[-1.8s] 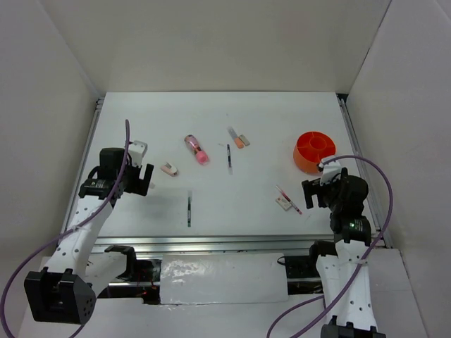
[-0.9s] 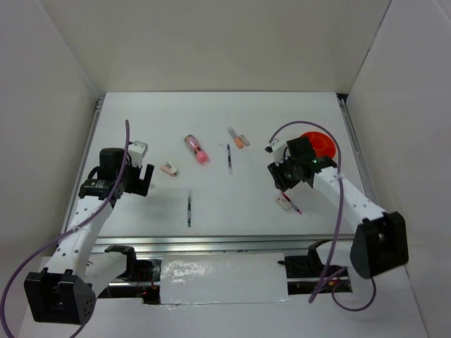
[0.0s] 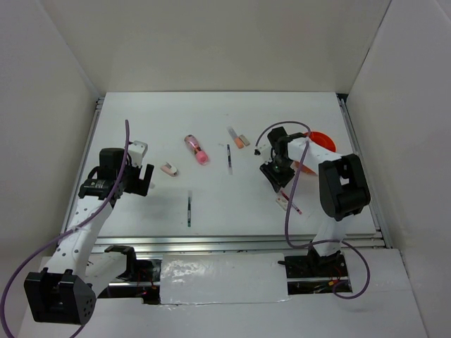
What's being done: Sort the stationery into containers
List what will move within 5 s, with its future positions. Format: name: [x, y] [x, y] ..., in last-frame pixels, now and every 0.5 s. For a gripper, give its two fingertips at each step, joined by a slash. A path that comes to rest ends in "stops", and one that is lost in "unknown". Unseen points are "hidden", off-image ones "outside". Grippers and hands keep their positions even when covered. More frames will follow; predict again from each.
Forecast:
red pen: [289, 200] [289, 200] [286, 179] [293, 156] [318, 145] [328, 132] [326, 134] [324, 142] [324, 144] hidden hidden
robot's left gripper: [123, 178]/[147, 185] [123, 178]/[147, 185] [123, 178]/[146, 185] [121, 176]/[145, 183] [120, 174]/[144, 181] [121, 173]/[145, 180] [122, 173]/[146, 180] [123, 173]/[146, 181] [131, 176]/[152, 184] [160, 181]/[176, 193] [202, 150]/[220, 159]
robot's right gripper: [276, 192]/[282, 187] [276, 191]/[281, 187] [279, 186]/[281, 185] [281, 137]/[283, 135] [323, 133]/[325, 133] [339, 112]/[342, 112] [336, 116]/[339, 116] [328, 127]/[336, 127] [324, 121]/[337, 121] [310, 135]/[323, 131] [305, 146]/[318, 144]

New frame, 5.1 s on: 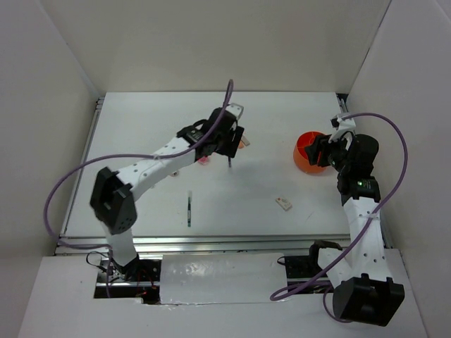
dark blue pen: [229, 159] [229, 159] [229, 159] [229, 159] [221, 153] [215, 161] [213, 165] [211, 169] [211, 171] [214, 168] hidden
robot's left gripper: [216, 143]/[233, 150] [212, 148]/[225, 149] [222, 150]/[237, 151] [225, 154]/[233, 154] [224, 153]/[224, 153] [218, 151]/[218, 151] [212, 160]/[212, 160] [211, 162]/[212, 162] [213, 164]/[213, 164] [203, 169]/[222, 161] [174, 120]/[193, 112]
robot's right gripper: [305, 147]/[318, 144] [305, 148]/[318, 146] [304, 149]/[317, 147] [304, 149]/[316, 147] [291, 158]/[303, 148] [235, 194]/[237, 181] [219, 198]/[218, 188] [213, 195]/[210, 186] [206, 190]/[204, 185] [205, 185]/[205, 184] [259, 100]/[261, 99]

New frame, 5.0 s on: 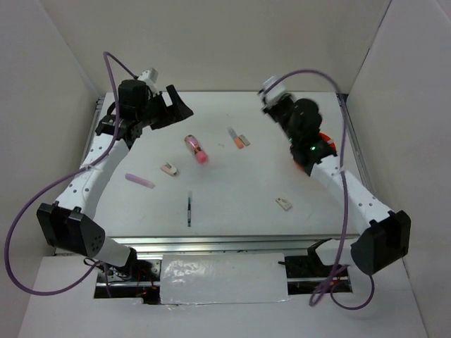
dark blue pen: hidden [314, 117] [317, 129] [316, 138] hidden hidden hidden hidden hidden hidden hidden
green pen: [189, 208] [189, 208] [189, 208] [189, 208] [189, 208] [189, 208] [189, 208] [189, 208] [189, 206] [199, 190] [225, 165]
robot's left gripper: [173, 119]/[192, 112] [175, 133]/[192, 132] [176, 142]/[193, 144] [184, 157]/[190, 171] [186, 194]/[181, 202] [198, 198]/[197, 208] [190, 205]/[197, 209] [181, 205]/[193, 208] [187, 207]/[190, 208] [201, 179]/[203, 179] [224, 165]/[226, 166]
robot's right gripper: [270, 94]/[272, 92] [324, 107]/[326, 107] [322, 120]/[324, 120] [316, 126]/[329, 125] [303, 129]/[317, 127] [293, 131]/[306, 128] [291, 134]/[305, 131] [292, 135]/[306, 133] [291, 135]/[304, 133] [275, 140]/[290, 135] [249, 142]/[257, 137]

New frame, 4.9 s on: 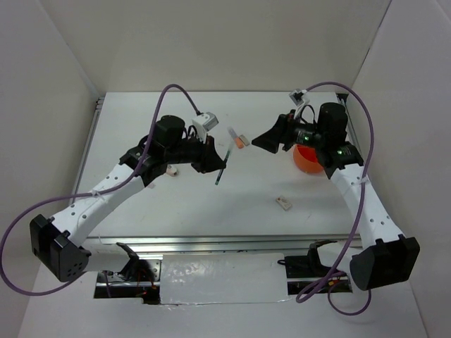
green pen: [224, 164] [227, 169] [227, 170] [227, 168] [228, 167] [255, 153] [287, 147] [315, 143] [318, 139] [321, 134] [323, 134]
robot's left gripper: [224, 163]/[226, 164] [228, 169]/[229, 171] [229, 171]/[230, 172] [228, 168]/[229, 169] [223, 164]/[231, 171] [204, 152]/[221, 160] [194, 153]/[214, 162] [188, 153]/[208, 161] stops
robot's right gripper: [252, 140]/[262, 135] [236, 148]/[244, 145] [229, 146]/[236, 144] [229, 149]/[234, 148] [231, 151]/[232, 150] [259, 139]/[260, 138] [285, 137]/[286, 137] [319, 133]/[320, 132] [322, 128]/[324, 128] [325, 122]/[327, 122] [329, 121]/[331, 121]

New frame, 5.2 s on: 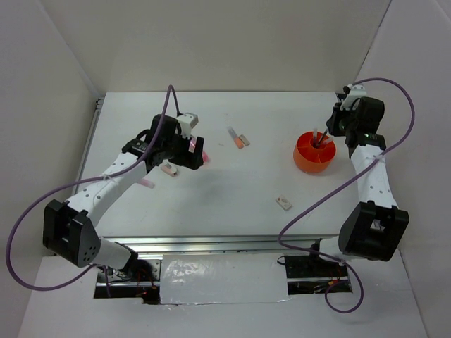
green pen: [323, 136] [321, 141] [318, 142] [314, 143] hidden hidden hidden hidden hidden hidden hidden
pink-capped clear tube: [197, 150] [197, 150] [197, 150] [197, 149] [211, 160] [230, 150] [236, 155] [244, 154] [270, 147] [298, 142] [310, 146]
robot's left gripper: [183, 155]/[203, 163] [179, 150]/[201, 154] [186, 148]/[206, 146] [191, 154]/[204, 152] [208, 165]/[217, 166] [232, 152]/[235, 159] [237, 157]/[240, 164] [240, 158]/[244, 165] [234, 152]/[244, 162] [225, 148]/[237, 158] [223, 147]/[235, 157]
robot's right gripper: [329, 123]/[331, 122] [321, 124]/[335, 123] [312, 118]/[327, 116] [307, 121]/[322, 119] [276, 132]/[292, 129] [250, 135]/[258, 136] [241, 139]/[246, 140] [237, 144]/[240, 143] [259, 135]/[265, 135] [296, 133]/[308, 129] [306, 139]/[320, 136]

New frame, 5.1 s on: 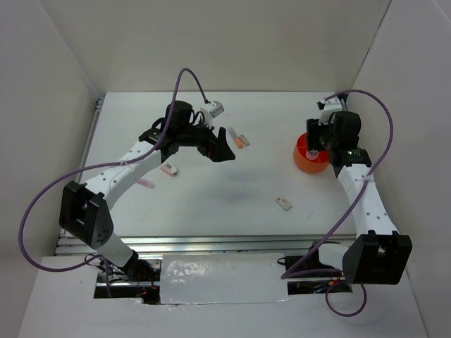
robot's left gripper: [223, 147]/[235, 157] [222, 146]/[235, 156] [222, 145]/[234, 154] [221, 144]/[234, 154] [218, 143]/[231, 152] [217, 144]/[230, 153] [215, 144]/[228, 152] [215, 144]/[228, 152] [212, 145]/[226, 153] [160, 138]/[172, 152] [132, 174]/[134, 187]
robot's right gripper: [307, 137]/[321, 135] [309, 139]/[323, 139] [310, 138]/[323, 140] [307, 143]/[320, 144] [306, 145]/[320, 146] [306, 145]/[319, 146] [306, 144]/[319, 146] [301, 150]/[317, 152] [299, 147]/[322, 150] [304, 128]/[329, 123] [280, 151]/[297, 143]

